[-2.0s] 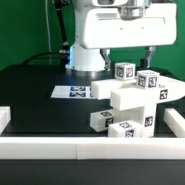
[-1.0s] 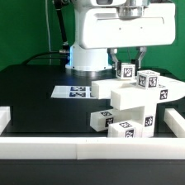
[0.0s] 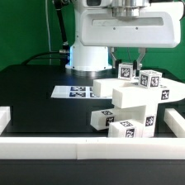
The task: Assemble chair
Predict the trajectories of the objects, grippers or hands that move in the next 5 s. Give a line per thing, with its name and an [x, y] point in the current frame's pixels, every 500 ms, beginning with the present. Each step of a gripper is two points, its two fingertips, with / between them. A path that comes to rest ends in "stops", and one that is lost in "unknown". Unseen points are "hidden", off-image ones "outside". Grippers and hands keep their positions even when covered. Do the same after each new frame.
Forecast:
gripper: [121, 68]/[134, 69] [122, 68]/[134, 69] [124, 68]/[135, 69] [117, 68]/[145, 70] [116, 70]/[147, 70] [115, 71]/[145, 70] [120, 71]/[139, 70] [123, 71]/[136, 70] [123, 70]/[137, 70] [124, 70]/[137, 71] [118, 70]/[146, 72]

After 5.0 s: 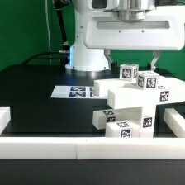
gripper: [118, 70]/[146, 72] [117, 72]/[147, 71] [118, 73]/[142, 70] [121, 73]/[139, 70] [125, 72]/[135, 71] [124, 72]/[136, 71] [123, 71]/[137, 71] [124, 71]/[137, 72] [121, 71]/[141, 72] [117, 71]/[148, 72] [118, 72]/[147, 71]

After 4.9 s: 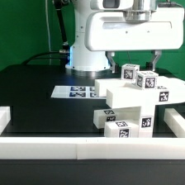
gripper: [118, 72]/[147, 71] [118, 74]/[142, 71] [120, 74]/[139, 70] [125, 73]/[134, 71] [124, 72]/[136, 72] [123, 72]/[136, 72] [123, 72]/[137, 72] [117, 71]/[144, 73] [117, 72]/[147, 72] [120, 73]/[147, 71] [121, 74]/[142, 70]

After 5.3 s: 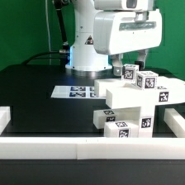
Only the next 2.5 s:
white chair assembly: [137, 102] [137, 102] [137, 102] [136, 102] [132, 102] [130, 102]
gripper: [121, 74]/[138, 70] [124, 73]/[135, 70] [125, 73]/[134, 71] [124, 72]/[136, 71] [124, 72]/[137, 72] [117, 71]/[144, 72]

